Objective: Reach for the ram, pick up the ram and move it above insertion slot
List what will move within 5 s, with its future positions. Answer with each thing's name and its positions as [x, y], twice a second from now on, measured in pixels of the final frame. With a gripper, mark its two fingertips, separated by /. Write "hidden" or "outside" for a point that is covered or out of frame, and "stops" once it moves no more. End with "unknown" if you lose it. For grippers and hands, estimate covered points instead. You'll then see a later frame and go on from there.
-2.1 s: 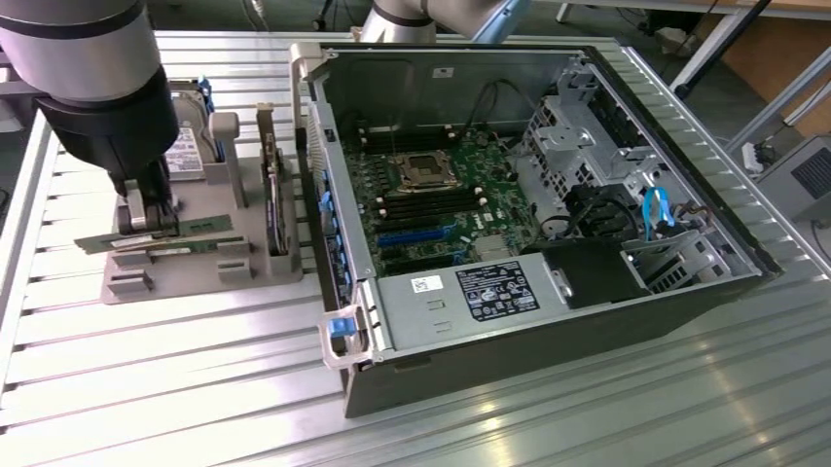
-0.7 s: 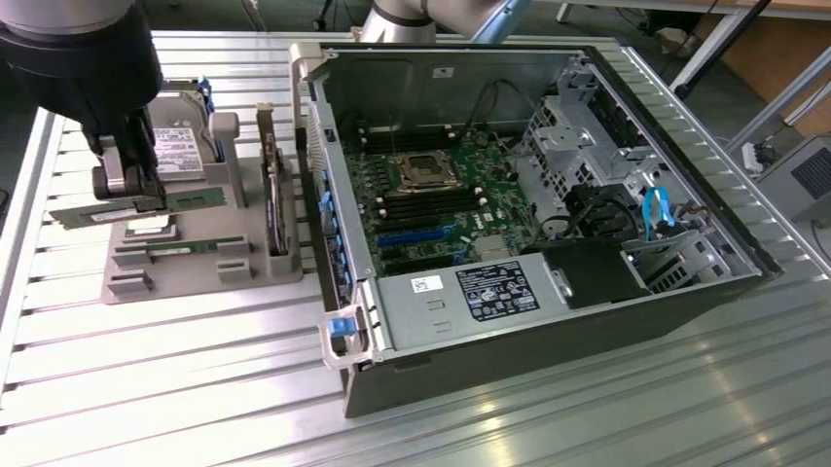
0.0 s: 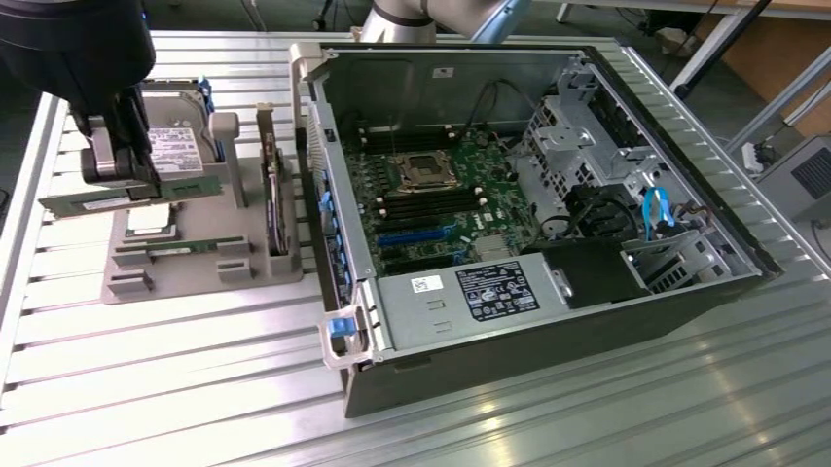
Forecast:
green RAM stick: [131, 196] [127, 189] [123, 184] [120, 180] [115, 172] [110, 163] [104, 154] [99, 145] [94, 136] [89, 127] [84, 117]
gripper: [145, 188]/[146, 191] [142, 181]/[142, 185] [139, 175]/[139, 178] [136, 169]/[136, 172] [133, 161]/[133, 165] [128, 152]/[128, 155] [126, 147]/[126, 150] [119, 132]/[119, 136] [115, 123]/[115, 127] [108, 109]/[108, 113] [104, 102]/[104, 105]

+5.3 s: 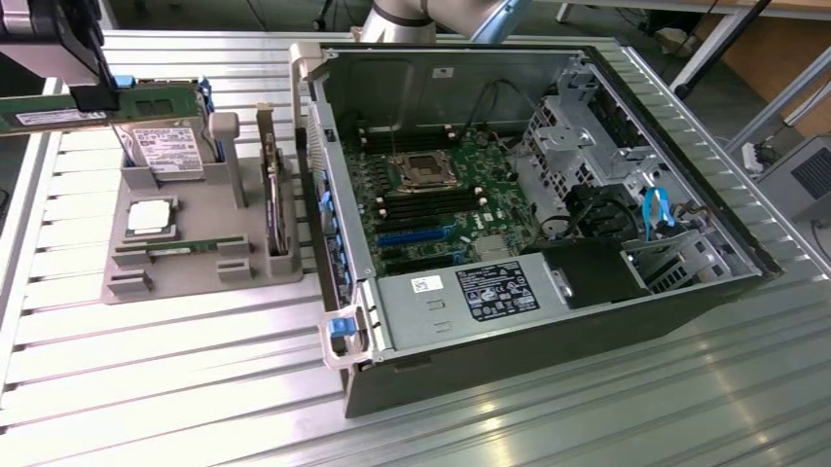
green RAM stick: [81, 112] [78, 107] [74, 102] [69, 96] [65, 88] [62, 84] [68, 82] [84, 83] [104, 84] [120, 85] [130, 86]
gripper: [103, 98]/[102, 102] [100, 94]/[100, 97] [98, 89]/[98, 92] [95, 84]/[95, 87] [92, 76]/[92, 80] [89, 69]/[88, 73] [90, 69]/[90, 72] [112, 70]/[111, 74] [128, 70]/[128, 74] [145, 72]/[145, 75] [152, 73]/[153, 77]

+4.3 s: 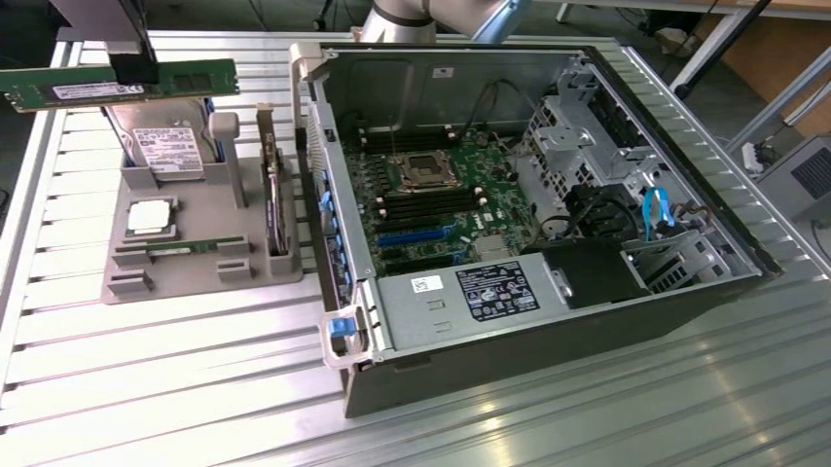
green RAM stick: [116, 84] [126, 86] [136, 87] [147, 89] [151, 93] [153, 95] [155, 98] [156, 100] stops
gripper: [140, 71]/[140, 75] [150, 73]/[150, 76] [158, 74]/[158, 77] [171, 75]/[171, 78] [174, 79]/[174, 82] [175, 83]/[176, 86] [176, 86]/[177, 90] [177, 88]/[177, 92] stops

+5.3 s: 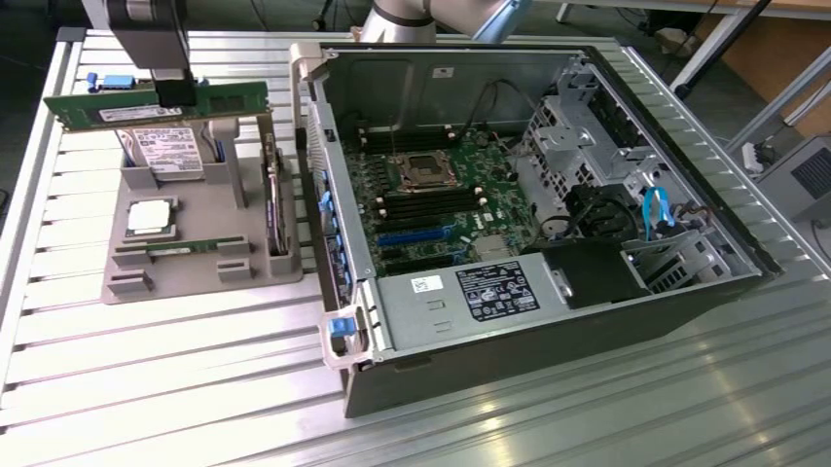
green RAM stick: [158, 106] [160, 110] [162, 113] [163, 116] [165, 119] [167, 123] [171, 125] [179, 127] [187, 129] [195, 130] [207, 131]
gripper: [179, 94]/[179, 98] [180, 98]/[180, 101] [181, 101]/[181, 105] [182, 104]/[182, 108] [183, 108]/[183, 112] [184, 112]/[184, 115] [185, 115]/[185, 118] [187, 118]/[187, 121] [190, 121]/[191, 124] [207, 120]/[208, 124] [227, 121]/[228, 124]

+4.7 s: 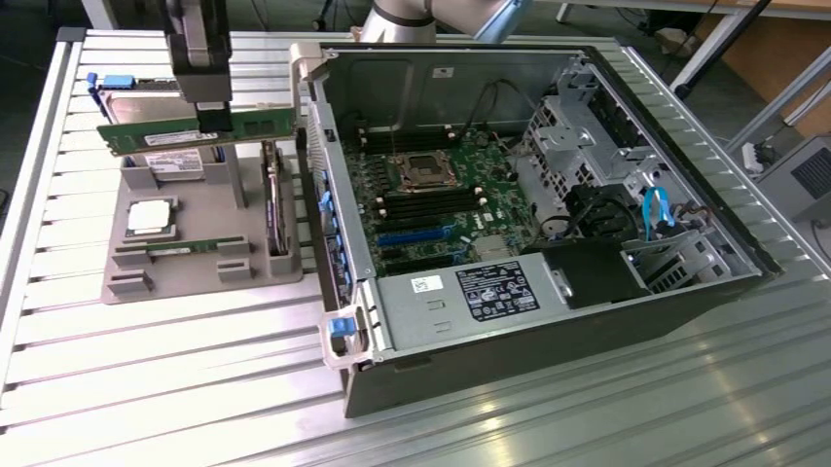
green RAM stick: [199, 131] [213, 131] [227, 131] [240, 131] [254, 131] [267, 131] [279, 131] [289, 131] [299, 131] [307, 130] [314, 130]
gripper: [214, 120]/[215, 124] [236, 121]/[237, 124] [249, 121]/[250, 124] [257, 121]/[257, 125] [268, 121]/[269, 124] [281, 121]/[282, 124] [294, 120]/[295, 124] [302, 120]/[303, 123] [311, 120]/[312, 123] [317, 120]/[318, 123] [325, 120]/[326, 123]

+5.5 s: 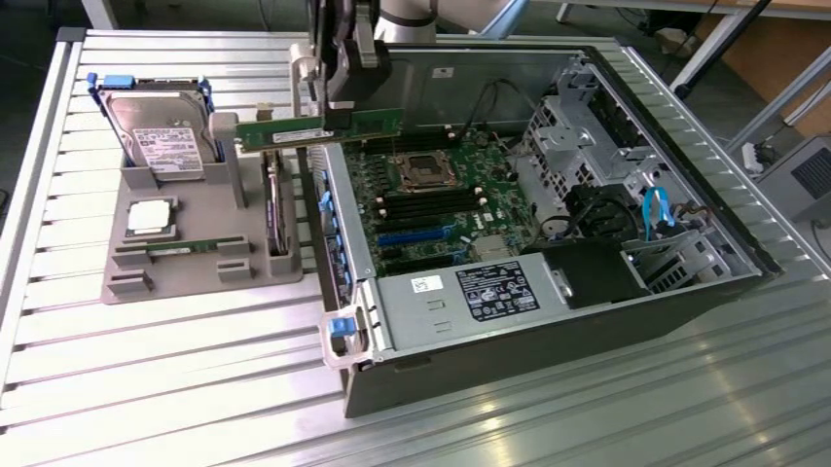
green RAM stick: [321, 130] [331, 130] [341, 130] [351, 130] [361, 130] [372, 130] [383, 130] [394, 130] [405, 130] [417, 130] [422, 131]
gripper: [333, 120]/[335, 123] [341, 120]/[342, 123] [348, 120]/[349, 123] [361, 120]/[362, 123] [372, 120]/[373, 123] [382, 120]/[383, 123] [393, 120]/[395, 123] [404, 120]/[405, 123] [416, 120]/[417, 123] [425, 120]/[426, 122] [435, 120]/[436, 122]

